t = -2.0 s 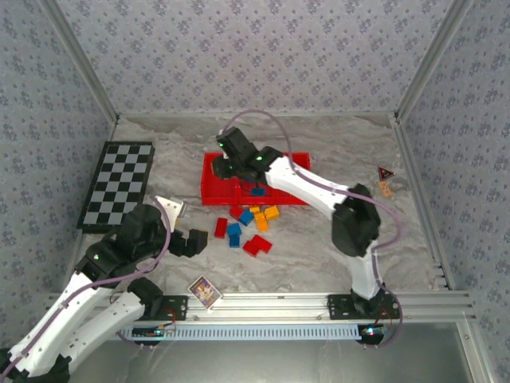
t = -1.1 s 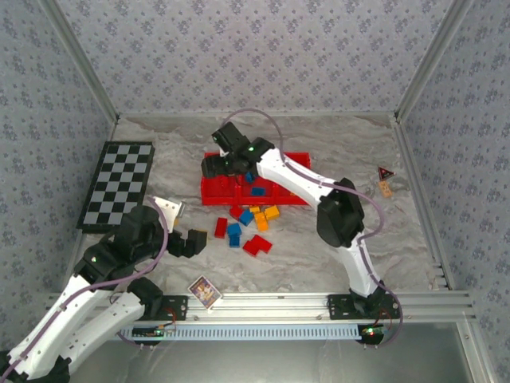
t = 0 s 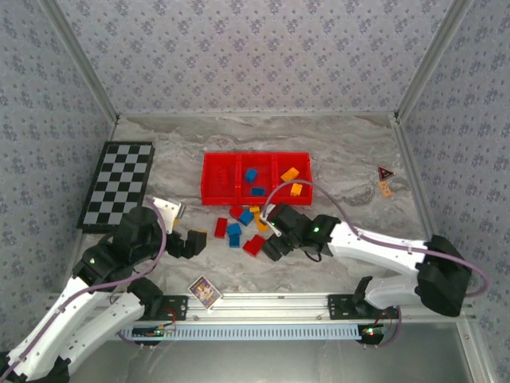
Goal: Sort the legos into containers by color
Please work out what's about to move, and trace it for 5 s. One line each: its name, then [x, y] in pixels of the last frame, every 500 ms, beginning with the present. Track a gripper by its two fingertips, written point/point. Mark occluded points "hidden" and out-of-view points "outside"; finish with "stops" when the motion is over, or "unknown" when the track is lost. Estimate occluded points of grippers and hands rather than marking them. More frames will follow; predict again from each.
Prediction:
red lego brick: [261, 243] [261, 243] [261, 243] [261, 235] hidden hidden [220, 187] stops
robot's right gripper: [268, 245]/[286, 227] [263, 254]/[279, 235] [265, 249]/[273, 239] [266, 240]/[270, 235] [227, 186]/[232, 181] [222, 182]/[228, 179] [212, 183]/[236, 172] [224, 184]/[251, 171] [249, 238]/[272, 219] [249, 256]/[269, 236] [248, 256]/[262, 239]

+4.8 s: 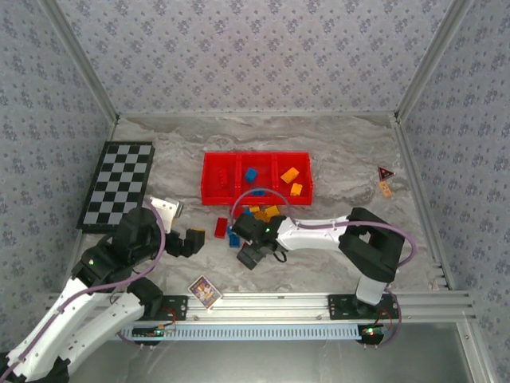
red lego brick: [250, 247] hidden hidden hidden hidden [217, 171] stops
robot's left gripper: [174, 221]/[202, 231] [174, 221]/[202, 231] [174, 221]/[202, 231] [173, 220]/[201, 230] [173, 221]/[201, 231] [173, 221]/[201, 231] [175, 221]/[203, 230] [184, 225]/[213, 228] [191, 228]/[220, 228] [202, 219]/[230, 220] [207, 220]/[231, 220]
robot's right gripper: [248, 256]/[265, 237] [250, 251]/[258, 243] [256, 233]/[263, 227] [233, 170]/[242, 166] [217, 163]/[224, 161] [208, 168]/[225, 165] [223, 174]/[249, 167] [291, 182]/[319, 177] [311, 205]/[338, 202] [323, 215]/[352, 213] [321, 218]/[351, 216]

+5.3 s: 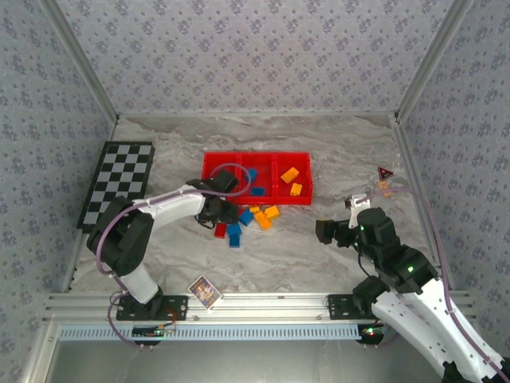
long red lego brick: [221, 227] [220, 228] [218, 225] [213, 209] [211, 193] [219, 179] [223, 171] stops
robot's left gripper: [210, 218]/[230, 218] [207, 219]/[228, 218] [206, 223]/[222, 222] [209, 216]/[214, 215] [203, 175]/[209, 173] [207, 163]/[216, 162] [205, 163]/[224, 161] [187, 190]/[215, 184] [207, 229]/[235, 224] [222, 239]/[250, 238] [226, 243]/[249, 241]

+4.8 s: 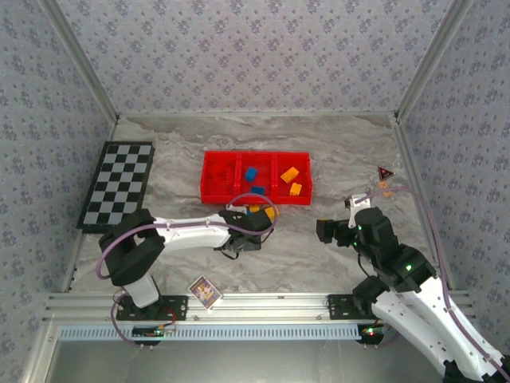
robot's left gripper: [224, 241]/[250, 239] [225, 242]/[240, 240] [223, 239]/[231, 238] [225, 198]/[234, 197] [248, 173]/[256, 172] [253, 168]/[264, 168] [252, 162]/[265, 162] [207, 175]/[237, 175] [200, 217]/[229, 220] [205, 231]/[233, 232] [212, 232]/[241, 233]

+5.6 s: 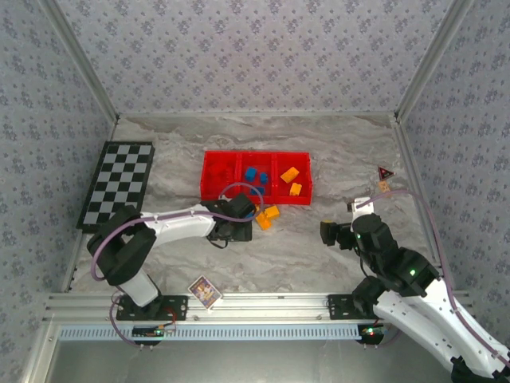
robot's left gripper: [221, 233]/[244, 233] [223, 233]/[235, 232] [223, 215]/[234, 214] [233, 170]/[244, 171] [250, 162]/[261, 163] [245, 161]/[267, 163] [231, 169]/[259, 175] [236, 206]/[265, 208] [258, 221]/[285, 214] [252, 227]/[275, 220] [252, 227]/[266, 222]

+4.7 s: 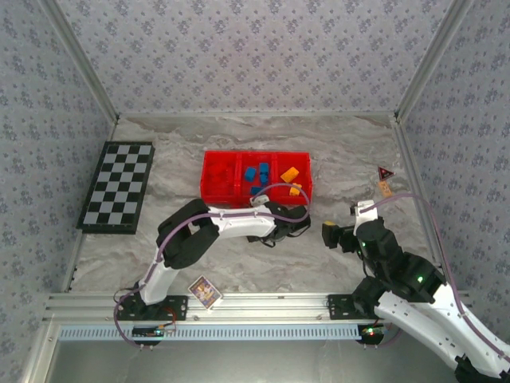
robot's left gripper: [251, 228]/[270, 222] [252, 227]/[263, 223] [247, 225]/[254, 224] [268, 187]/[276, 187] [290, 174]/[298, 174] [273, 172]/[300, 174] [262, 197]/[291, 197] [263, 212]/[286, 208] [262, 219]/[278, 215] [263, 217]/[273, 216] [269, 204]/[280, 203]
robot's right gripper: [328, 222]/[359, 218] [327, 223]/[359, 218] [328, 222]/[359, 217] [342, 220]/[374, 219] [354, 219]/[387, 221] [355, 220]/[388, 222] [354, 220]/[387, 222] [353, 221]/[386, 222] [354, 221]/[386, 222] [353, 221]/[386, 222] [341, 225]/[373, 221]

